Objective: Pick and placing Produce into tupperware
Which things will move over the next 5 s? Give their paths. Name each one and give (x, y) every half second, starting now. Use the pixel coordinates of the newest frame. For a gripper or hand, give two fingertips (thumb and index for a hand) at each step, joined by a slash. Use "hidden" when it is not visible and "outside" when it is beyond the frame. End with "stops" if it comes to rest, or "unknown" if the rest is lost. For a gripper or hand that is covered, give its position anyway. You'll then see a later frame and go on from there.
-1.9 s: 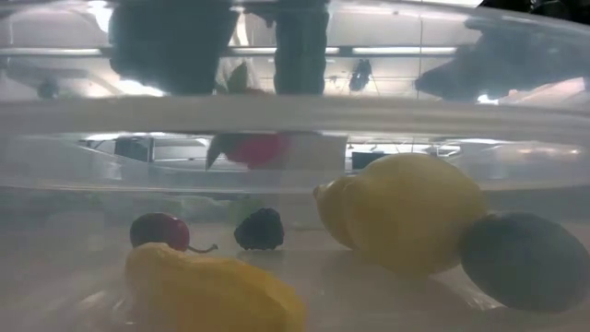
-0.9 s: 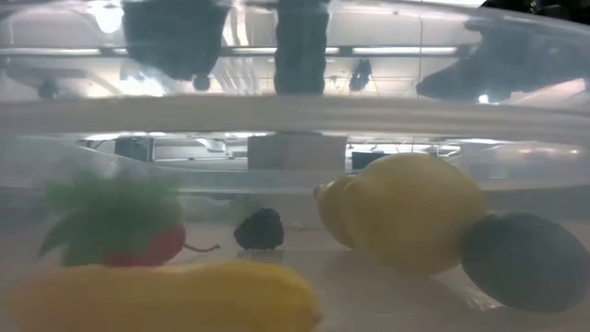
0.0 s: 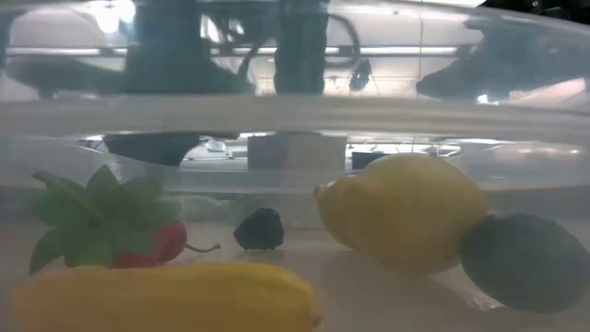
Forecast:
long-stemmed strawberry: hidden hidden hidden hidden hidden hidden hidden hidden hidden (246, 61) (248, 73)
left robot hand: (195, 140)/(168, 164) (201, 144)/(173, 180) (208, 150)/(179, 193) (231, 146)/(181, 197) (247, 144)/(182, 200) (250, 151)/(183, 203) (251, 152)/(180, 203) (255, 125)/(198, 158) (260, 91)/(220, 102) (265, 57)/(243, 46) (277, 70)/(254, 52)
robot's left gripper: (154, 176)/(142, 176) (177, 163)/(167, 163) (180, 164)/(169, 163) (181, 181)/(170, 181) (180, 187)/(169, 187) (176, 199)/(164, 200) (173, 200)/(169, 200) (182, 192)/(182, 192) (211, 133)/(211, 133) (246, 46)/(246, 46) (266, 42)/(266, 42)

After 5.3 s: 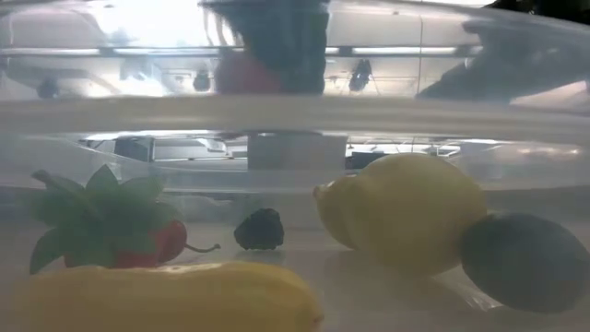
long-stemmed strawberry: (249, 81) (223, 152) (232, 192) (242, 224) stops
left robot hand: (284, 83)/(258, 63) (268, 131)/(236, 121) (276, 124)/(246, 115) (283, 116)/(256, 109) (279, 130)/(252, 128) (274, 143)/(248, 146) (269, 157)/(242, 164) (259, 176)/(221, 178) (256, 187)/(213, 189) (254, 192)/(207, 192) (252, 194)/(207, 194)
right robot hand: (418, 96)/(458, 111) (420, 98)/(460, 112) (423, 98)/(461, 112) (426, 98)/(463, 112) (432, 95)/(466, 111) (437, 91)/(468, 110) (442, 88)/(470, 109) stops
robot's left gripper: (267, 40)/(267, 40) (251, 84)/(251, 84) (244, 95)/(241, 92) (259, 69)/(252, 60) (260, 82)/(268, 74) (232, 116)/(244, 111) (238, 138)/(252, 132) (230, 167)/(244, 163) (228, 177)/(244, 172) (227, 185)/(243, 180) (229, 191)/(245, 186)
robot's right gripper: (393, 94)/(390, 97) (394, 97)/(391, 99) (395, 101)/(392, 103) (395, 100)/(392, 103) (395, 100)/(392, 102) (395, 100)/(392, 102) (399, 110)/(394, 111) (400, 111)/(394, 112) (400, 111)/(395, 113) stops

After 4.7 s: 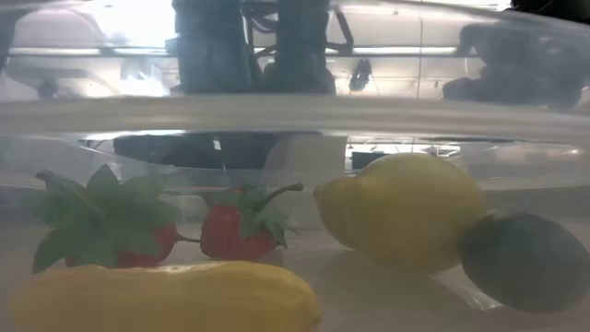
long-stemmed strawberry: (242, 224) (242, 224) (242, 224) (242, 224) (242, 224) (242, 224) (242, 224) (242, 224) (248, 225) (253, 226) (254, 226)
red strawberry: hidden hidden hidden hidden (299, 133) (326, 23) (262, 94) (225, 132) (216, 168) (206, 204) (212, 222)
left robot hand: (254, 194)/(205, 194) (251, 194)/(210, 194) (254, 187)/(219, 188) (278, 156)/(246, 158) (302, 125)/(272, 129) (318, 6)/(290, 9) (236, 60)/(205, 65) (190, 106)/(161, 113) outside outside outside
right robot hand: (442, 89)/(472, 108) (442, 89)/(472, 108) (442, 89)/(472, 108) (442, 89)/(472, 108) (442, 89)/(472, 108) (442, 89)/(472, 108) (436, 92)/(468, 109) (441, 88)/(472, 107) (436, 59)/(466, 87) (431, 30)/(461, 67) outside
robot's left gripper: (224, 191)/(240, 186) (226, 194)/(242, 189) (237, 192)/(237, 192) (253, 168)/(254, 168) (273, 92)/(273, 92) outside (203, 24)/(203, 24) (173, 60)/(173, 60) (194, 79)/(205, 55) outside outside
robot's right gripper: (401, 116)/(396, 117) (401, 116)/(396, 117) (401, 116)/(396, 117) (401, 116)/(397, 117) (401, 116)/(397, 117) (401, 115)/(396, 116) (395, 103)/(391, 105) (398, 107)/(393, 109) (398, 107)/(393, 109) (407, 31)/(400, 37) outside

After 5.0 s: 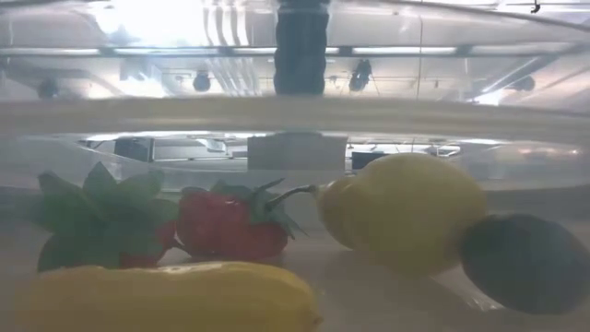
left robot hand: outside outside outside outside (96, 23)/(103, 61) (155, 53)/(116, 87) (149, 66)/(114, 95) (145, 75)/(112, 101) (148, 77)/(110, 102) (150, 78)/(107, 104) (151, 81)/(107, 106)
robot's left gripper: outside outside outside outside (125, 13)/(125, 13) (150, 51)/(150, 51) (135, 78)/(135, 78) (136, 81)/(136, 81) (140, 82)/(140, 82) (142, 84)/(142, 84) (144, 89)/(144, 89)

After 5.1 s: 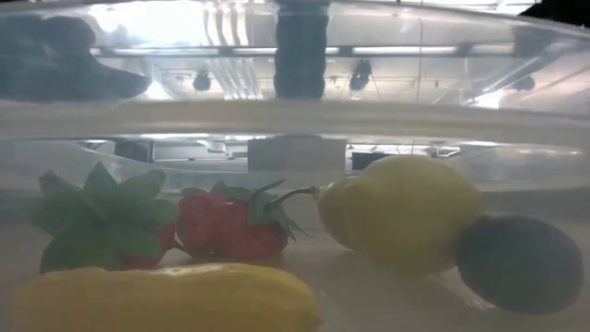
left robot hand: (151, 82)/(107, 106) (152, 81)/(107, 106) (152, 82)/(109, 106) (148, 77)/(114, 105) (143, 73)/(115, 103) stops
right robot hand: (516, 28)/(525, 53) (518, 48)/(527, 90) (478, 65)/(496, 107) (468, 76)/(497, 110) (462, 79)/(497, 109) stops
robot's left gripper: (144, 89)/(144, 89) (145, 87)/(145, 87) (145, 89)/(145, 89) (143, 91)/(143, 91) (135, 82)/(135, 82) (129, 77)/(129, 77) stops
robot's right gripper: outside (510, 24)/(510, 24) (445, 68)/(445, 68) (436, 83)/(436, 83) stops

